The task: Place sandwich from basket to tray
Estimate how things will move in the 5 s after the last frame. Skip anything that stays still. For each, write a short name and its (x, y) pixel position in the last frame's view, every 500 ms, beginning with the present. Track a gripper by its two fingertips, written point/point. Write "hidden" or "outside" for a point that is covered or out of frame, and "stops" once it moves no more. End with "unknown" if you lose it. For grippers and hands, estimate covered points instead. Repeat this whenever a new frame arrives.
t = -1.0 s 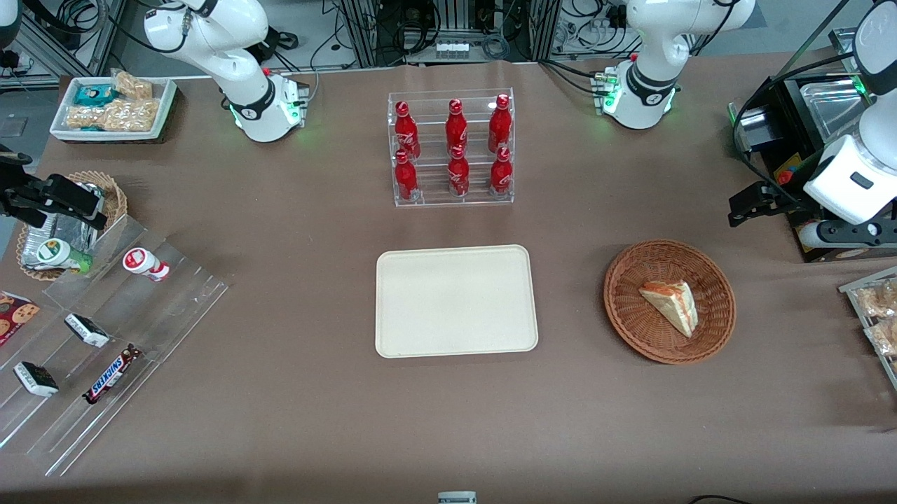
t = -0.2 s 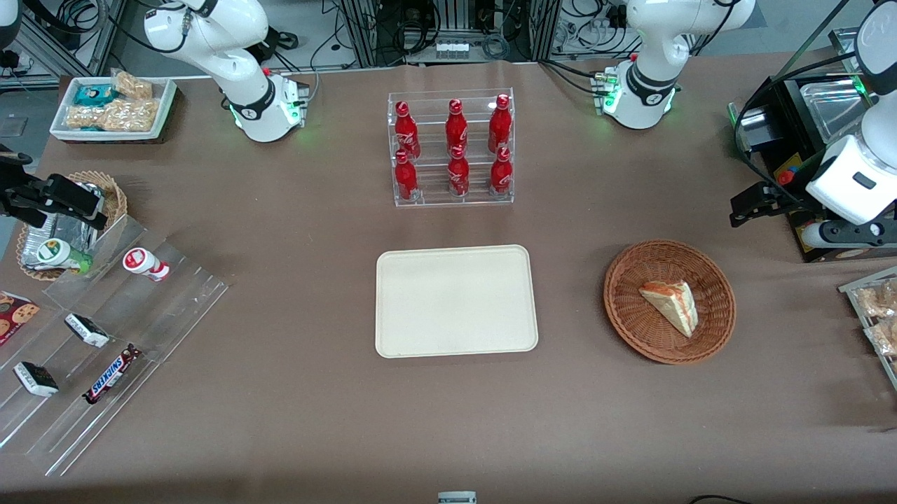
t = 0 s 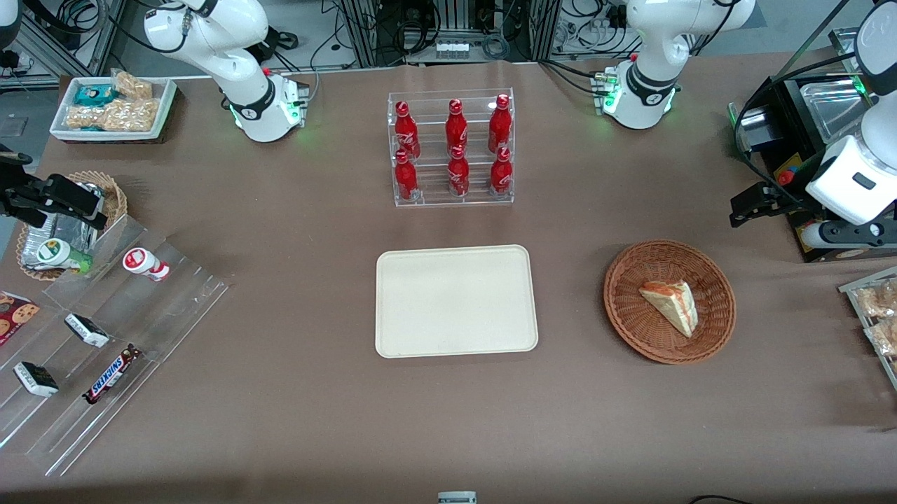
triangular sandwich: (673, 305) (673, 305) (673, 305) (673, 305) (673, 305) (673, 305) (666, 311) (609, 310) (521, 316) (459, 317) (450, 311)
gripper: (734, 222)/(790, 221) (727, 235)/(780, 233) (702, 267)/(747, 264) (687, 283)/(725, 271) (680, 302)/(699, 273) (668, 305)/(681, 279) (670, 304)/(673, 298) (614, 300)/(618, 296) (518, 294)/(523, 292) (458, 295)/(463, 294) (448, 292)/(454, 291)

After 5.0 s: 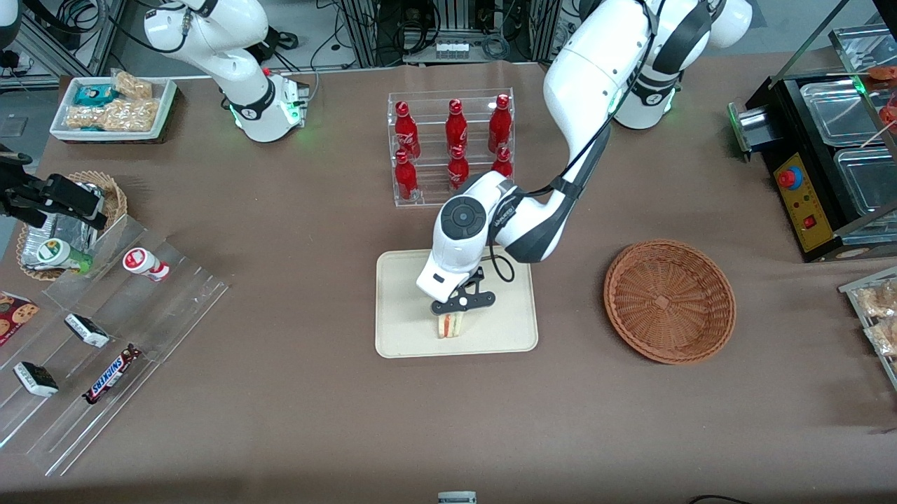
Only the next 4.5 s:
gripper: (448, 292)/(453, 291) (433, 298)/(460, 293) (455, 294)/(498, 282) (560, 303)/(604, 292) (671, 275)/(719, 270) (720, 245)/(773, 246) (739, 216)/(797, 221) (735, 214)/(793, 219) (729, 211)/(786, 217) (720, 210)/(777, 217)

